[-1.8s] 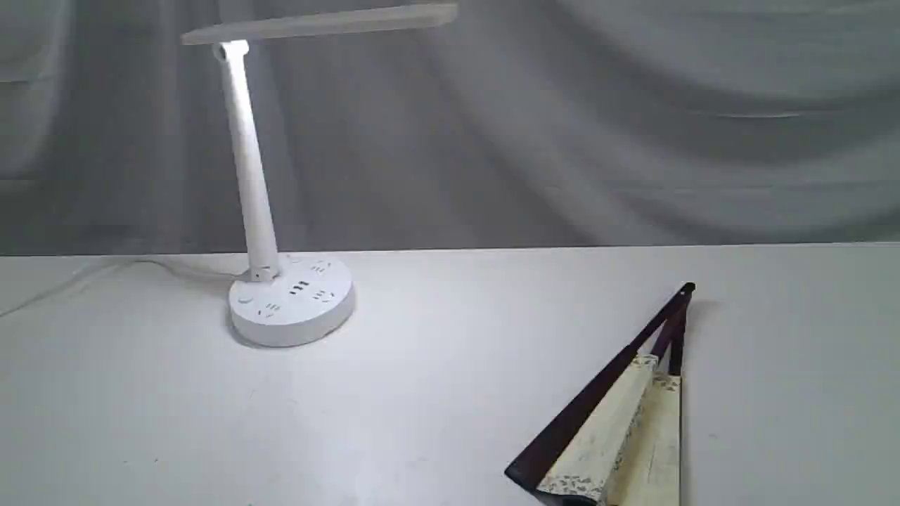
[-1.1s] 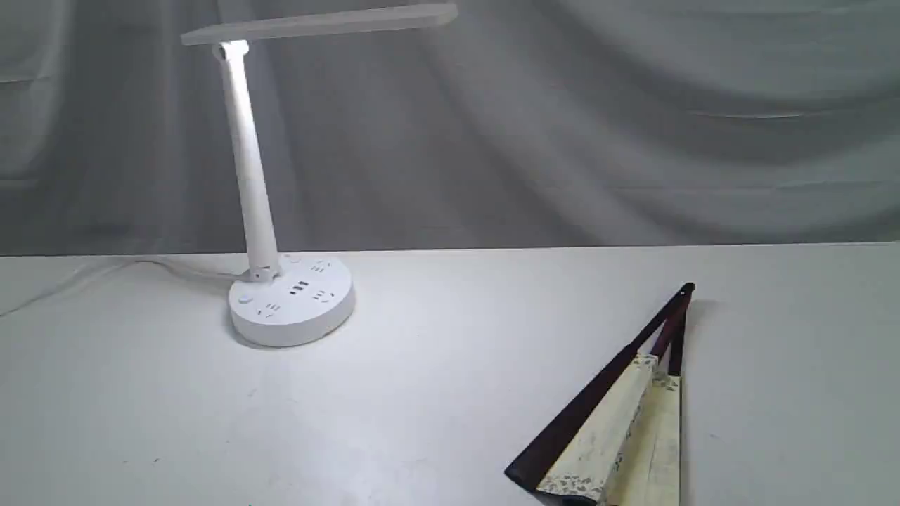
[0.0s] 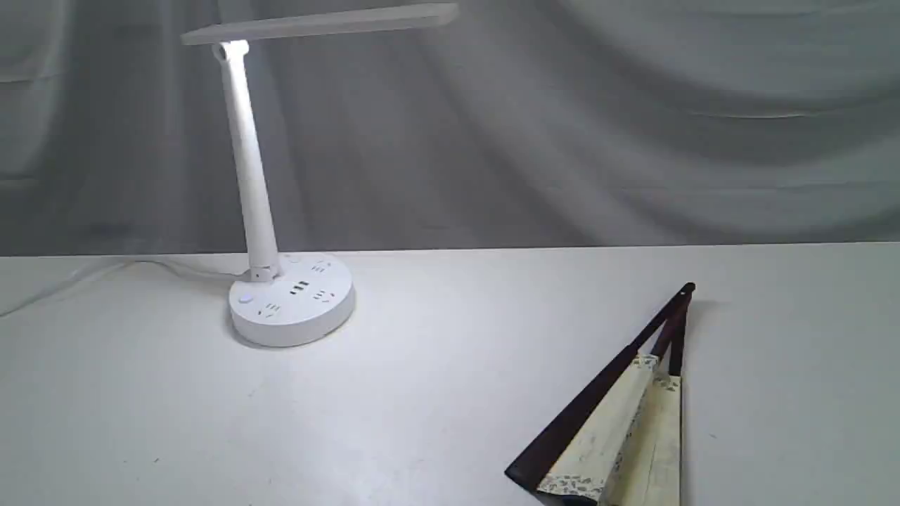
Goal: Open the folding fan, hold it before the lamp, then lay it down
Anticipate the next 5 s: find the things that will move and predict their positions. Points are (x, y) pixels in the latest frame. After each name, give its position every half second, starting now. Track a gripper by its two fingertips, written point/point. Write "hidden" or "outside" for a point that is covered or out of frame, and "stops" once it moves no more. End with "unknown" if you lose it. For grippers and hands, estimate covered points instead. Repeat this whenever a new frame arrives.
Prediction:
cream folding fan with dark red ribs: (624, 420) (624, 420) (624, 420) (624, 420) (624, 420) (624, 420) (622, 419) (616, 416) (613, 412) (619, 403) (622, 396)
robot's left gripper: outside outside outside (5, 298)/(6, 298) (133, 358)/(133, 359) (203, 415)/(203, 415) (213, 412)/(213, 412) stops
robot's right gripper: outside outside outside (793, 278)/(808, 276) (692, 344)/(727, 334) (621, 420)/(648, 404) (632, 494)/(657, 476) (579, 497)/(603, 476) (508, 502)/(531, 475) (498, 437)/(521, 411) (538, 363)/(565, 349)

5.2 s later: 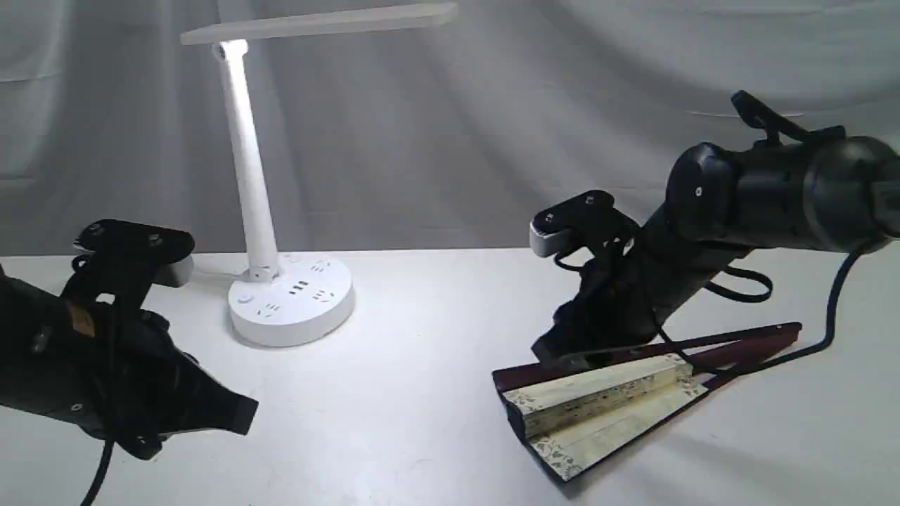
robot's right gripper: (559, 372)/(592, 353) (584, 404)/(622, 375) (587, 416)/(608, 375) (587, 417)/(605, 375) (587, 426)/(607, 376) (552, 397)/(606, 377) (507, 363)/(566, 365) (579, 383)/(628, 351) (653, 391)/(702, 359) (700, 425)/(751, 395) (688, 423)/(750, 407)

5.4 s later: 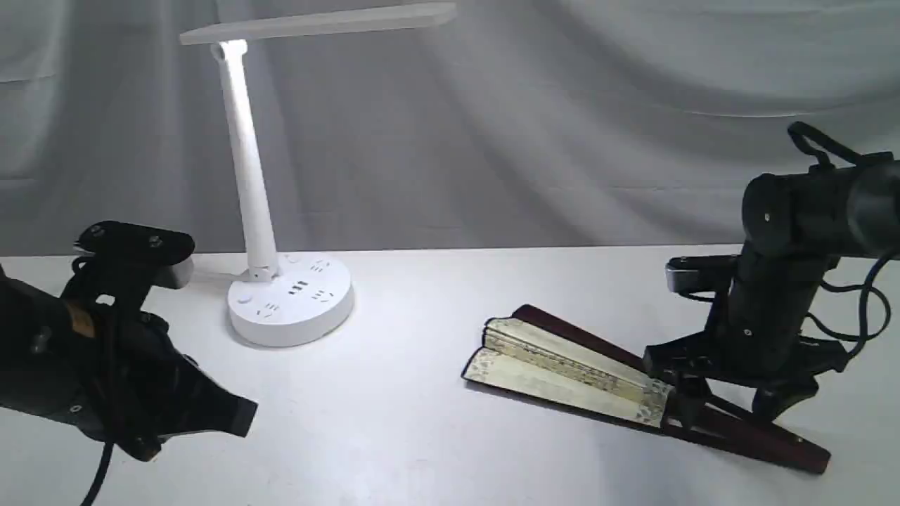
cream folding fan with dark red ribs: (620, 385) (613, 378) (608, 372) (609, 371) (609, 371) (609, 371) (609, 371) (609, 371) (603, 365) (594, 352) (584, 333)
robot's left gripper: (214, 414)/(214, 414) (214, 415)/(214, 415) (214, 415)/(214, 415) (224, 421)/(224, 421) (230, 432)/(230, 432) (229, 430)/(229, 430) (230, 427)/(230, 427) (230, 426)/(230, 426) (230, 426)/(230, 426) (230, 426)/(230, 426) (198, 406)/(198, 406)
robot's right gripper: (683, 422)/(754, 421) (657, 430)/(731, 460) (621, 406)/(685, 452) (635, 387)/(706, 414) (644, 350)/(708, 376) (642, 370)/(696, 398) (627, 351)/(672, 381) (618, 345)/(652, 377) (613, 353)/(630, 374) (592, 347)/(595, 352) (591, 317)/(593, 322)

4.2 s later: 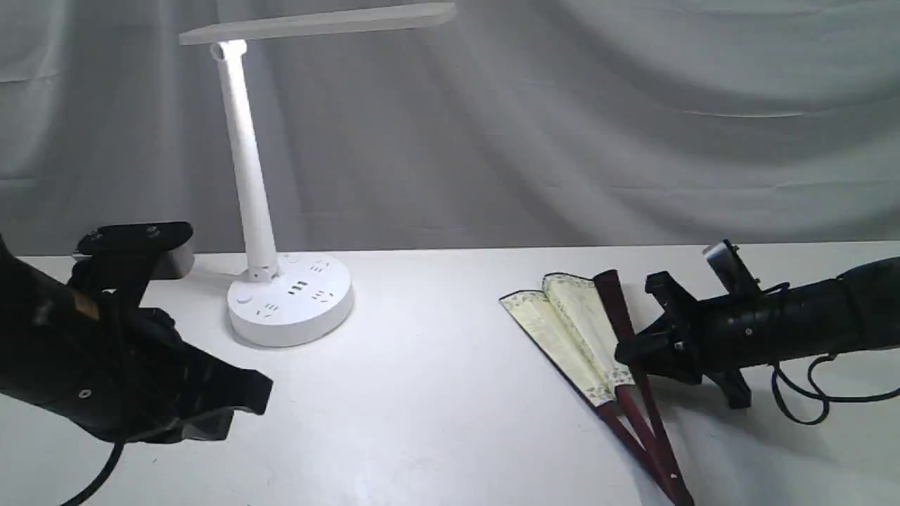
cream folding fan with dark red ribs: (600, 363) (590, 344) (579, 326) (581, 308) (582, 304) (580, 310) (578, 312) (577, 311) (577, 311) (573, 312) (561, 317)
robot's left gripper: (230, 426)/(230, 426) (230, 418)/(230, 418) (218, 387)/(219, 387) (297, 362)/(297, 362) (308, 300)/(308, 300) (329, 345)/(350, 337) (456, 346)/(474, 312) (514, 333)/(518, 295) (527, 305)/(528, 272) (519, 302)/(520, 290) (517, 311)/(520, 280)
robot's right gripper: (615, 359)/(619, 365) (586, 340)/(588, 344) (595, 319)/(597, 324) (598, 297)/(600, 303) (599, 282)/(600, 289) (599, 291)/(600, 297) (599, 300)/(601, 306) (599, 301)/(601, 307) (599, 305)/(601, 311) (596, 304)/(598, 310) (582, 310)/(584, 315)

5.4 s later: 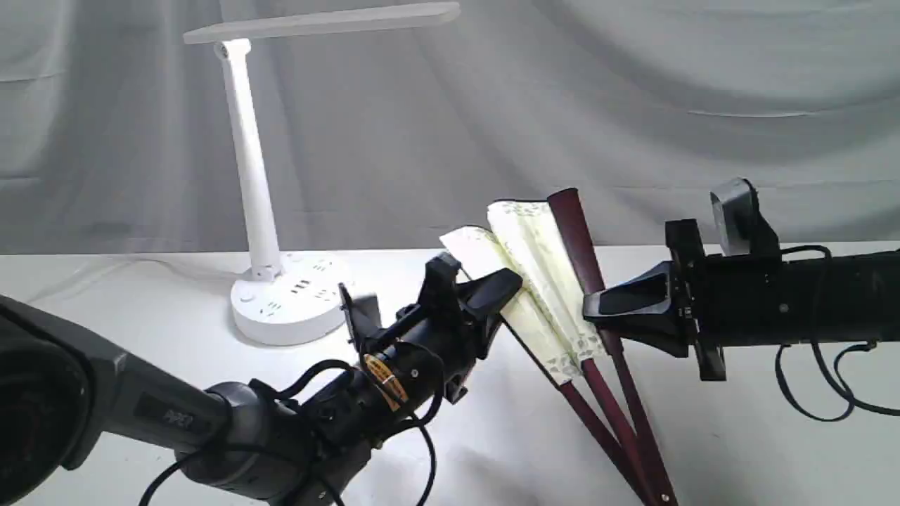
cream folding fan with dark red ribs: (560, 312) (576, 325) (573, 320) (572, 315) (614, 308) (651, 288) (677, 278) (679, 263) (662, 241) (649, 233) (629, 227)
robot's left gripper: (519, 284)/(519, 282) (537, 296)/(537, 294) (522, 299)/(522, 297) (523, 300)/(523, 298) (526, 295)/(526, 294) (520, 275)/(520, 274) (518, 266)/(518, 265) (498, 248)/(498, 246) (458, 237)/(458, 235) (442, 238)/(442, 236) (439, 235)/(439, 234)
robot's right gripper: (582, 311)/(584, 316) (577, 294)/(587, 320) (579, 281)/(588, 301) (584, 288)/(586, 293) (649, 276)/(651, 281) (739, 260)/(741, 266) (820, 268)/(821, 274) (891, 299)/(890, 307) outside stops

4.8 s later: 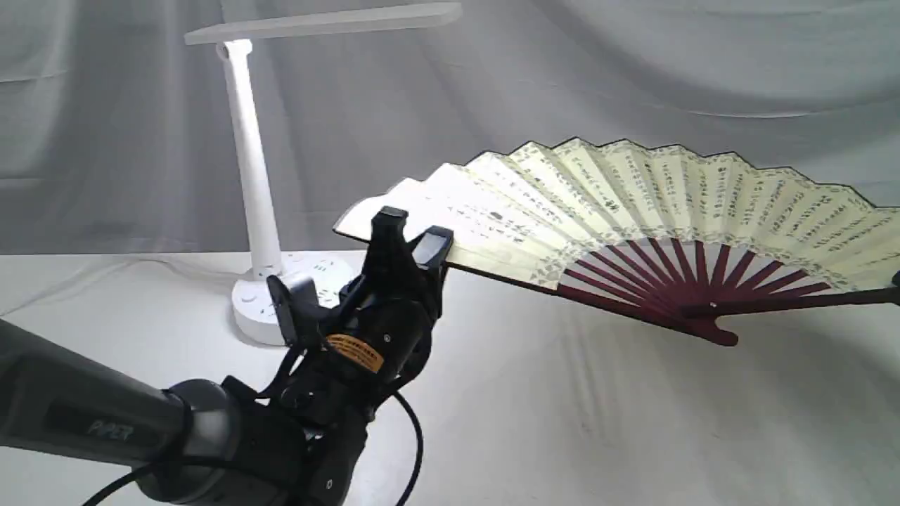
cream folding fan with dark red ribs: (645, 232) (605, 219) (565, 205) (485, 191) (452, 153) (432, 136) (417, 130) (391, 118) stops
robot's left gripper: (440, 236)/(440, 234) (420, 238)/(420, 236) (338, 232)/(338, 230) (248, 238)/(247, 236) (194, 215)/(193, 213) (167, 187)/(165, 184) (154, 185)/(153, 182) (123, 178)/(121, 176) stops
robot's right gripper: (899, 287)/(898, 295) (881, 278)/(880, 286) (792, 238)/(790, 245) (722, 208)/(721, 216) (685, 179)/(684, 187) (690, 134)/(689, 142) (677, 139)/(677, 148) (642, 116)/(641, 125) stops

